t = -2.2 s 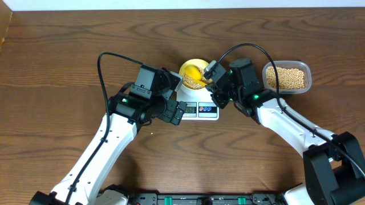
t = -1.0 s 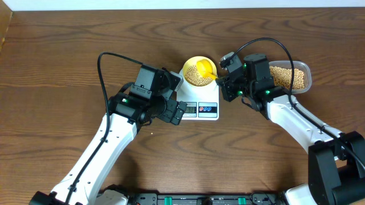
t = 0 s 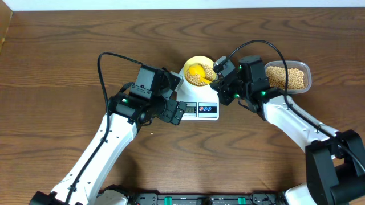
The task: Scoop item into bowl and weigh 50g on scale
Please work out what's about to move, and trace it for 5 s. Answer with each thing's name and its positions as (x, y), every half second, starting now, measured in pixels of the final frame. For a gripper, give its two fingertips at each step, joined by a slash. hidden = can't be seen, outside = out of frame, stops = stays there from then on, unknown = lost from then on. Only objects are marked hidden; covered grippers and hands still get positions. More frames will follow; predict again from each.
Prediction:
yellow measuring scoop: (202, 75) (197, 76) (200, 73) (205, 69) (225, 57) (261, 40) (282, 61) (300, 76) (298, 66) (275, 50) (221, 39)
robot's right gripper: (211, 84)/(211, 84) (206, 85)/(206, 85) (210, 82)/(210, 82) (216, 75)/(216, 75) (229, 65)/(229, 65) (271, 55)/(271, 55) (309, 71)/(309, 71) (309, 86)/(309, 86) (297, 81)/(297, 81) (281, 50)/(281, 50) (223, 56)/(223, 56)

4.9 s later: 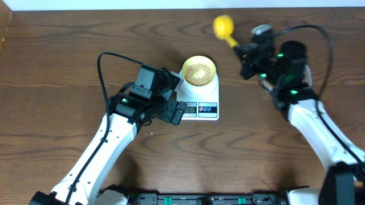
yellow measuring scoop: (228, 32) (194, 64) (198, 68) (199, 73) (198, 73) (200, 70) (204, 68) (202, 71) (199, 73) (201, 68) (211, 58)
robot's right gripper: (233, 49)/(233, 49) (204, 74)/(204, 74) (207, 77)/(207, 77) (209, 84)/(209, 84) (210, 83)/(210, 83) (212, 79)/(212, 79) (217, 76)/(217, 76) (213, 83)/(213, 83) (208, 81)/(208, 81) (207, 80)/(207, 80) (213, 71)/(213, 71)

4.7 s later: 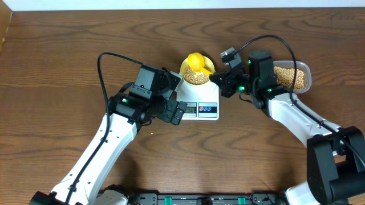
yellow measuring scoop: (201, 66) (220, 50) (248, 41) (286, 51) (300, 69) (288, 78) (288, 83) stops
robot's right gripper: (211, 77)/(211, 77) (225, 60)/(225, 60) (249, 54)/(249, 54) (294, 65)/(294, 65) (306, 81)/(306, 81) (289, 87)/(290, 87) (284, 86)/(300, 89) (289, 73)/(319, 80) (295, 100)/(328, 108) (309, 104)/(345, 115) (309, 104)/(346, 115)

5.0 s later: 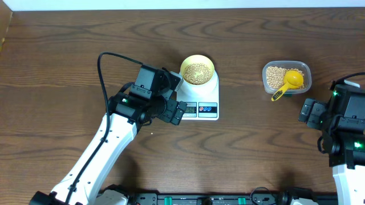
robot's right gripper: (309, 104)/(346, 115) (309, 104)/(346, 115) (301, 111)/(336, 120) (294, 105)/(329, 112) (286, 111)/(318, 116) (281, 112)/(313, 116) (276, 113)/(309, 114) stops

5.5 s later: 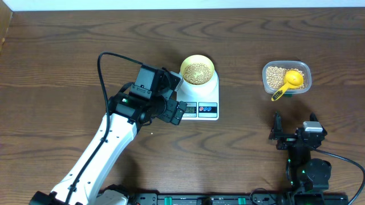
robot's left gripper: (162, 97)/(185, 110) (162, 97)/(185, 110) (162, 97)/(185, 110) (159, 85)/(184, 98) (99, 82)/(132, 85) (88, 101)/(122, 100) (85, 115)/(118, 110) (85, 114)/(117, 109) (84, 114)/(116, 108) (88, 114)/(119, 108) (100, 117)/(129, 114)

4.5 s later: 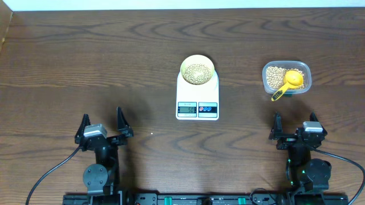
robot's left gripper: (88, 114)/(119, 108) (99, 117)/(129, 114) stops

